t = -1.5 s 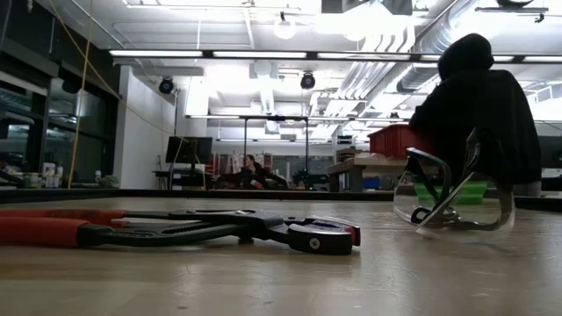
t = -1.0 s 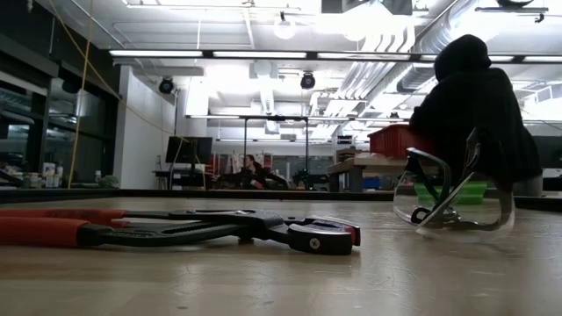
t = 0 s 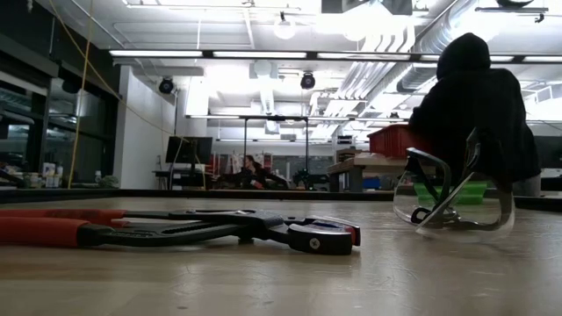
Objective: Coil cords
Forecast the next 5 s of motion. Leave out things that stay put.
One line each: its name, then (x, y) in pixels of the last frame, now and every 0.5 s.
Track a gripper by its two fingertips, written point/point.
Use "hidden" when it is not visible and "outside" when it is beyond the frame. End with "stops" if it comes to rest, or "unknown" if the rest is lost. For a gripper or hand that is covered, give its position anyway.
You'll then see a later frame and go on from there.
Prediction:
black spool of cord: hidden hidden hidden hidden hidden (267, 90) (271, 87) (277, 83) (284, 78) (294, 87) (338, 124)
robot's left gripper: outside outside outside outside (205, 13)/(205, 13) (239, 80)/(239, 80) (264, 97)/(264, 97) (271, 89)/(271, 89) (274, 88)/(274, 88) (240, 108)/(241, 105) (160, 135)/(160, 129)
robot's right gripper: outside outside outside outside outside (313, 38)/(317, 58) (293, 56)/(297, 71) (298, 62)/(299, 74) (294, 67)/(295, 72) (309, 77)/(309, 77) (350, 108)/(350, 108)

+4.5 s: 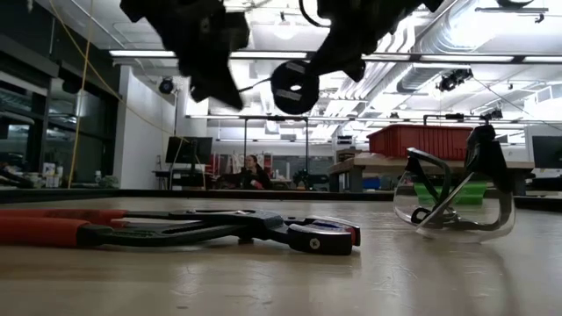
black spool of cord: (294, 87) (338, 124) (271, 156) (266, 182) (267, 192) (269, 198) (270, 203) stops
robot's left gripper: (240, 108)/(241, 105) (160, 135)/(160, 129) (163, 125)/(163, 119) (159, 127)/(159, 120) (157, 127)/(156, 120) (192, 122)/(195, 117) (205, 126)/(205, 126) (178, 156)/(178, 155) (169, 151)/(169, 151) stops
robot's right gripper: (309, 77)/(309, 77) (350, 108)/(350, 108) (285, 138)/(285, 138) (274, 162)/(274, 162) (274, 163)/(284, 184) (315, 143)/(324, 156) (345, 105)/(345, 105) (381, 57)/(381, 57) (379, 61)/(379, 61) (398, 79)/(398, 79) (440, 120)/(440, 120)

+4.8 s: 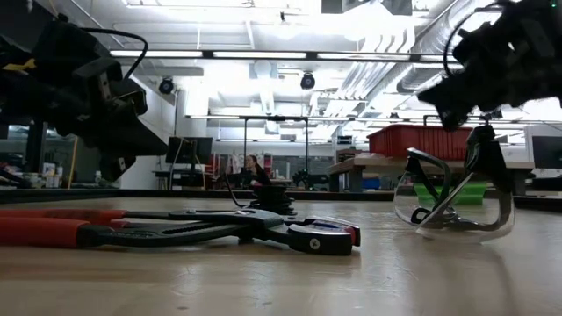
robot's left gripper: (169, 152)/(169, 151) (170, 151)/(170, 151) (169, 151)/(169, 151) (169, 150)/(169, 150) (141, 102)/(141, 101) (137, 70)/(137, 70) stops
robot's right gripper: (419, 98)/(419, 98) (443, 114)/(443, 114) (443, 89)/(443, 89) stops

